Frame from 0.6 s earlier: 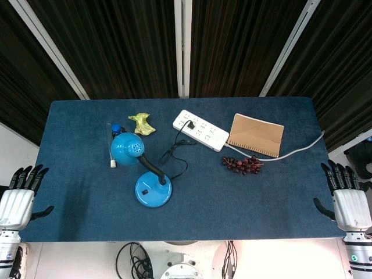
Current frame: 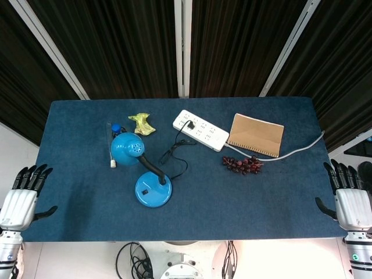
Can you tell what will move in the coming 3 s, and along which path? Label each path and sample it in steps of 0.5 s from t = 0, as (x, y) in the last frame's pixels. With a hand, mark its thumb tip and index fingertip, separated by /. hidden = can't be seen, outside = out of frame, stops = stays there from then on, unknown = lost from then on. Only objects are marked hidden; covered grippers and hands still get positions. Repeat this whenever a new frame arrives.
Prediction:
left robot hand: (56, 208)/(52, 169) (92, 211)/(100, 184) (117, 214)/(129, 192) (125, 215)/(140, 193) (126, 213)/(144, 191) stops
right robot hand: (317, 198)/(325, 163) (319, 198)/(328, 163) (323, 198)/(333, 163) (325, 198)/(336, 163) stops

